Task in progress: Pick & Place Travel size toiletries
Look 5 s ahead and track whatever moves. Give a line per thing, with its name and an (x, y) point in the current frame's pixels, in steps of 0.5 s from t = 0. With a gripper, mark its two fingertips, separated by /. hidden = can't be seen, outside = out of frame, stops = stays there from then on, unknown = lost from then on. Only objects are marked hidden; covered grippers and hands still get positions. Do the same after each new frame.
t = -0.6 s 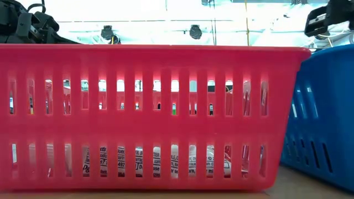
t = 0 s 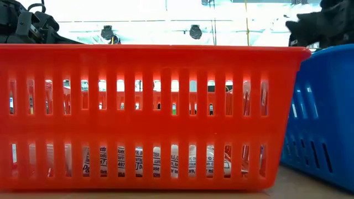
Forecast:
right gripper: (286, 23)/(298, 16) (280, 35)/(289, 30) (276, 43)/(283, 38) stops

